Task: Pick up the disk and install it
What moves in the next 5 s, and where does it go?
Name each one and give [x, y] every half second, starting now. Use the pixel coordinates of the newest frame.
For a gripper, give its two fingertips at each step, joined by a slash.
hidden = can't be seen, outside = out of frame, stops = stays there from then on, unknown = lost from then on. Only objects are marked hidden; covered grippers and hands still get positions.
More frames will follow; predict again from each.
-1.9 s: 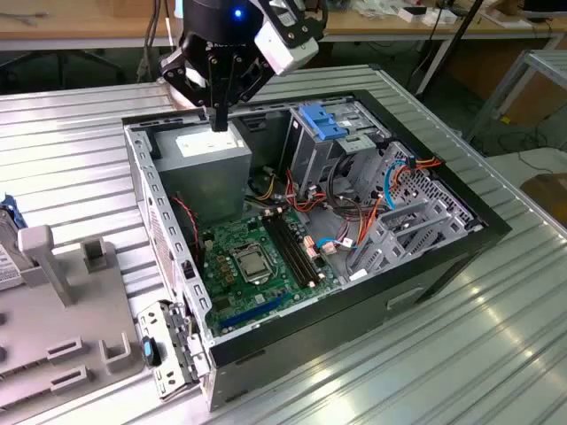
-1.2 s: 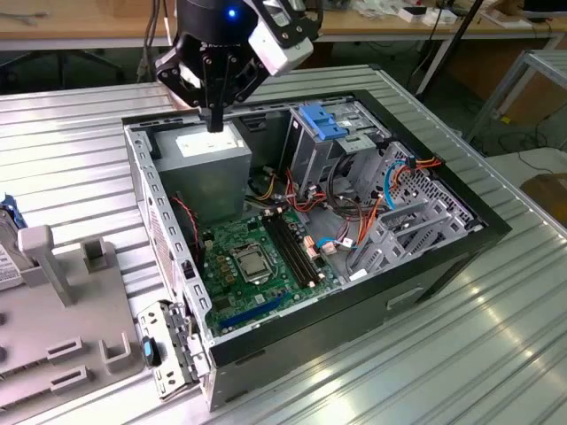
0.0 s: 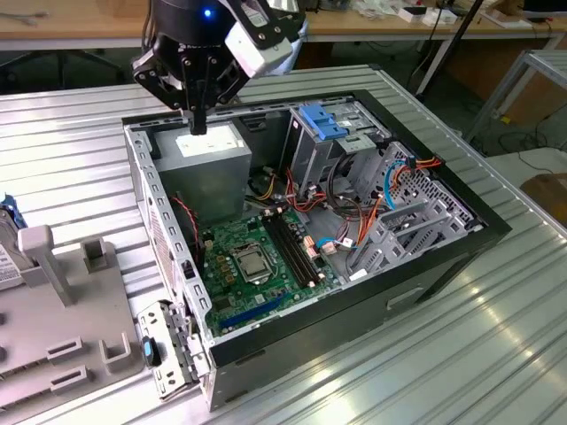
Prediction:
gripper: [200, 132]/[199, 133] [190, 134]/[190, 134] [184, 135]/[183, 135] [175, 137]/[175, 137] [165, 139]/[164, 139] [153, 141]/[152, 141] [139, 143]/[138, 143] [124, 145]/[123, 146] [100, 148]/[99, 148] [68, 153]/[67, 153] [27, 160]/[27, 160]

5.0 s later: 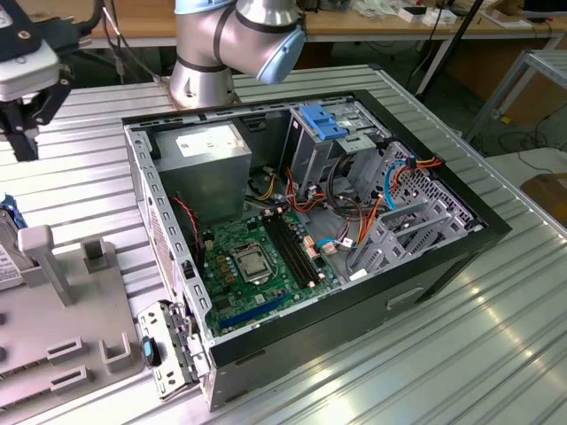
gripper: [27, 160]/[27, 160] outside outside outside outside outside stops

